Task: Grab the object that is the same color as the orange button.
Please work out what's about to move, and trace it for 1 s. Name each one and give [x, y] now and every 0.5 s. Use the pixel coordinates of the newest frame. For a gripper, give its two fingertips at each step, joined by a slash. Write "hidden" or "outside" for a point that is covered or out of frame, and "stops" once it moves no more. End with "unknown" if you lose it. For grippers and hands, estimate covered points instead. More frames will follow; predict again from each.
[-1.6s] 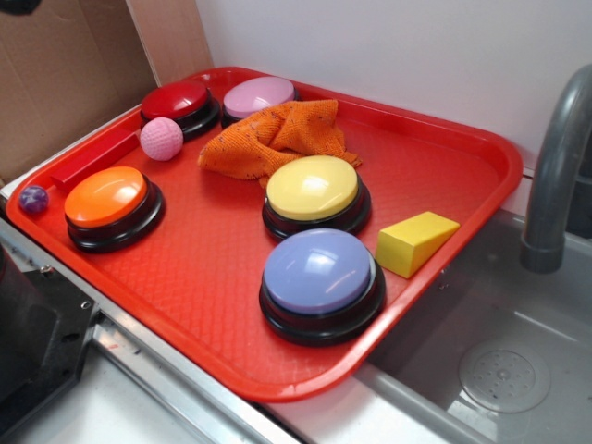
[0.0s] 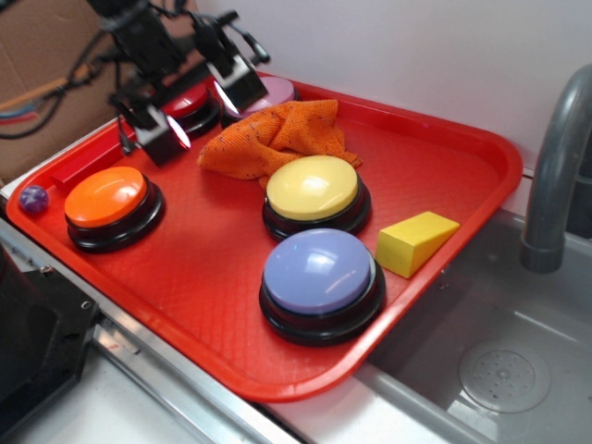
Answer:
orange cloth: [277, 141] [289, 139] [303, 138]
robot's right gripper: [186, 154]/[247, 110] [242, 176]/[292, 132] [267, 158]/[301, 131]

